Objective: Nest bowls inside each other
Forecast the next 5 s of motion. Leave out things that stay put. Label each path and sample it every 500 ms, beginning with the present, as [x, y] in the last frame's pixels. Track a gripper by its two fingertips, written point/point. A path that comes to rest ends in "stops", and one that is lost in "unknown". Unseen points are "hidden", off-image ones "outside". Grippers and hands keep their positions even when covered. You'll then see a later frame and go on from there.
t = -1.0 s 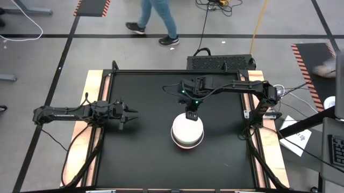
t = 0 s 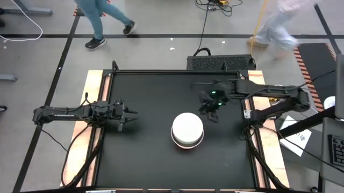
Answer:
right gripper: [199, 110]/[200, 113] [211, 112]/[211, 113] [214, 115]/[215, 116] [213, 117]/[213, 118] [211, 117]/[212, 118] [213, 114]/[213, 116] [214, 114]/[214, 115] [213, 116]/[214, 117] stops

